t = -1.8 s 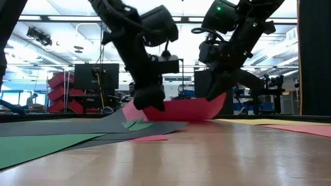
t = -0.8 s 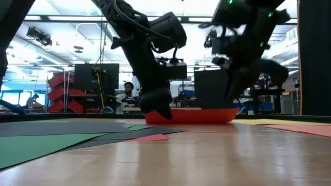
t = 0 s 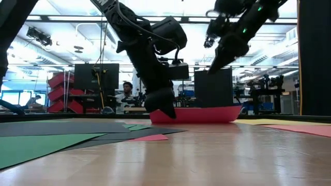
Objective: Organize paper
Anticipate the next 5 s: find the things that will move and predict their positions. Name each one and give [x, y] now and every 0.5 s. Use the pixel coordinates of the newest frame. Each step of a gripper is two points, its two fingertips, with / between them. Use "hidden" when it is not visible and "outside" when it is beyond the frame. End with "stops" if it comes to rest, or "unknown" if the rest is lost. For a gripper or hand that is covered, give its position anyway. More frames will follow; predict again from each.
robot's left gripper: [175, 117]/[175, 117] [175, 118]/[175, 118] [173, 119]/[173, 119] [174, 118]/[174, 118] [176, 118]/[176, 118] [176, 118]/[176, 118] [169, 117]/[169, 118] [176, 95]/[176, 96] [171, 77]/[172, 78] [164, 92]/[164, 94] [164, 94]/[165, 95]
robot's right gripper: [208, 74]/[208, 74] [205, 101]/[205, 101] [203, 98]/[203, 98] [201, 104]/[201, 104] [202, 113]/[202, 113] [205, 123]/[205, 123] [206, 123]/[206, 123] [207, 124]/[207, 124] [207, 125]/[207, 125] [207, 122]/[207, 122] [206, 119]/[206, 119]

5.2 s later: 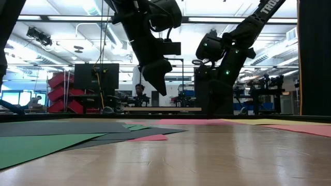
robot's left gripper: [164, 94]/[165, 95] [167, 103]/[168, 104] [168, 116]/[169, 116] [167, 122]/[167, 122] [165, 123]/[165, 123] [165, 123]/[166, 123] [166, 123]/[166, 123] [164, 122]/[165, 123] [165, 121]/[165, 121] [165, 119]/[165, 119] [169, 86]/[169, 86]
robot's right gripper: [206, 117]/[206, 117] [214, 110]/[214, 110] [221, 118]/[221, 118] [225, 120]/[225, 120] [223, 119]/[223, 119] [220, 119]/[220, 119] [220, 122]/[220, 122] [221, 122]/[221, 122] [222, 120]/[222, 120] [218, 116]/[218, 116] [213, 93]/[213, 93]

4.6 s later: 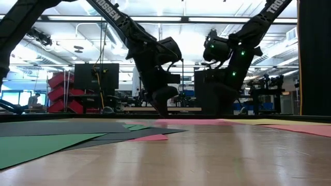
black paper sheet: [59, 129] [59, 129] [59, 129] [59, 129] [59, 129] [65, 129] [67, 130] [65, 129] [63, 129] [61, 129] [64, 129]
black paper sheet: [106, 136] [106, 136] [106, 136] [106, 136] [106, 136] [113, 137] [114, 138] [109, 138] [103, 137] [101, 137] [106, 138]
red paper sheet: [116, 136] [116, 136] [116, 136] [116, 136] [116, 136] [123, 137] [117, 139] [100, 141] [87, 142] [84, 142] [91, 142]
green paper sheet: [104, 127] [104, 127] [104, 127] [104, 127] [104, 127] [111, 128] [113, 128] [111, 128] [108, 128] [106, 129] [109, 129]
robot's left gripper: [165, 117]/[166, 117] [168, 75]/[168, 75] [142, 68]/[143, 68] [108, 93]/[108, 93] [104, 106]/[104, 106] [102, 129]/[103, 129] [108, 129]/[108, 129] [107, 129]/[107, 129] [99, 131]/[99, 131] [98, 132]/[98, 132] [102, 131]/[102, 131]
robot's right gripper: [217, 115]/[217, 115] [211, 85]/[211, 85] [195, 62]/[195, 63] [172, 102]/[170, 105] [157, 114]/[162, 124] [152, 112]/[158, 123] [154, 119]/[162, 130] [153, 111]/[159, 128] [145, 99]/[149, 117] [157, 110]/[163, 128] [153, 102]/[160, 124]

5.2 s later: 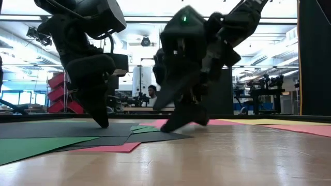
green paper sheet: [31, 147] [34, 150] [36, 152] [36, 152] [36, 152] [36, 152] [37, 152] [39, 153] [42, 156] stops
black paper sheet: [110, 138] [114, 138] [117, 138] [118, 138] [118, 138] [118, 138] [118, 138] [121, 136] [124, 137] stops
red paper sheet: [96, 143] [104, 142] [108, 142] [109, 142] [109, 142] [109, 142] [110, 141] [116, 141] [123, 140] stops
robot's right gripper: [157, 111]/[165, 132] [159, 115]/[168, 133] [152, 112]/[161, 129] [150, 106]/[158, 125] [155, 98]/[151, 108] [164, 123]/[155, 115] [168, 129]/[158, 122] [167, 129]/[158, 122] [162, 125]/[155, 119] [165, 128]/[157, 121] [162, 125]/[158, 123]

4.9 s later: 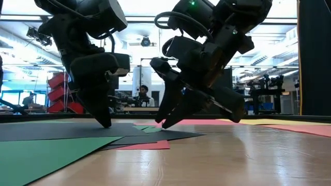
green paper sheet: [41, 156] [43, 156] [44, 157] [68, 162] [68, 162] [68, 162] [67, 162] [71, 162] [77, 163] [81, 163] [82, 164]
black paper sheet: [123, 138] [124, 138] [126, 137] [131, 136] [131, 136] [131, 136] [130, 136] [133, 137] [136, 137] stops
red paper sheet: [119, 141] [123, 141] [127, 140] [141, 138] [141, 138] [141, 138] [141, 138] [146, 138] [152, 138] [156, 137] [157, 137]
robot's left gripper: [107, 129]/[107, 129] [107, 129]/[108, 128] [107, 129]/[108, 128] [109, 121]/[109, 121] [116, 112]/[117, 112] [114, 116]/[115, 115] [106, 130]/[106, 130] stops
robot's right gripper: [162, 126]/[158, 122] [167, 129]/[162, 126] [168, 130]/[168, 130] [164, 124]/[164, 124] [160, 91]/[160, 91] [161, 118]/[161, 118] [159, 121]/[159, 121] [169, 131]/[169, 131] [169, 115]/[169, 115] [166, 125]/[166, 125] [172, 127]/[172, 127]

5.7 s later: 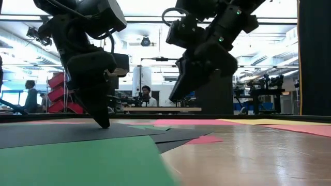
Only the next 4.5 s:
black paper sheet: [76, 133] [75, 133] [74, 133] [74, 133] [74, 133] [74, 133] [74, 132] [79, 129] [91, 130] [101, 132]
green paper sheet: [84, 164] [80, 164] [77, 164] [77, 164] [77, 164] [76, 164] [67, 161] [44, 151] [44, 151] [49, 157]
black paper sheet: [139, 137] [138, 138] [137, 138] [137, 138] [137, 138] [137, 138] [136, 138] [137, 138] [152, 145] [168, 151]
red paper sheet: [158, 137] [157, 137] [156, 138] [156, 138] [156, 138] [156, 138] [153, 138] [146, 140] [160, 149] [189, 158]
green paper sheet: [113, 128] [113, 128] [112, 128] [112, 128] [112, 128] [113, 128] [117, 128] [131, 127] [147, 129] [160, 132]
robot's left gripper: [105, 130]/[105, 130] [108, 91]/[108, 91] [106, 103]/[109, 103] [88, 107]/[90, 108] [70, 108]/[71, 110] [65, 119]/[65, 121] [74, 120]/[74, 125] [92, 116]/[95, 121] [83, 116]/[87, 121] [97, 97]/[101, 99]
robot's right gripper: [171, 100]/[171, 100] [176, 103]/[176, 103] [168, 98]/[168, 98] [203, 120]/[203, 120] [196, 116]/[196, 116] [161, 90]/[161, 90] [169, 125]/[169, 125] [175, 132]/[175, 132] [197, 140]/[197, 140] [193, 98]/[193, 98]

